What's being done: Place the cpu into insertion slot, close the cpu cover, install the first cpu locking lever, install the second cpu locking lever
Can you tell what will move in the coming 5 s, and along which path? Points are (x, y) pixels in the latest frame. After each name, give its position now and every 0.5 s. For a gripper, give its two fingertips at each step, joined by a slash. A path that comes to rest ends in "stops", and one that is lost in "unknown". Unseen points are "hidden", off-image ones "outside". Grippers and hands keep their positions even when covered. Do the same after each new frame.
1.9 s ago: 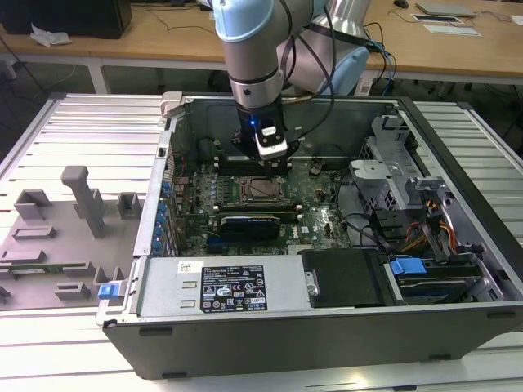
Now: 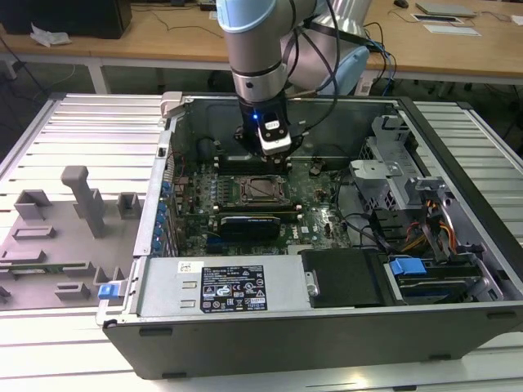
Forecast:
gripper: (274, 170)/(274, 170) (274, 168)/(274, 168) (273, 168)/(273, 168) (268, 170)/(267, 170) (262, 172)/(262, 172) (262, 172)/(262, 172) (262, 175)/(262, 175) (263, 180)/(262, 180) (263, 186)/(263, 185) stops

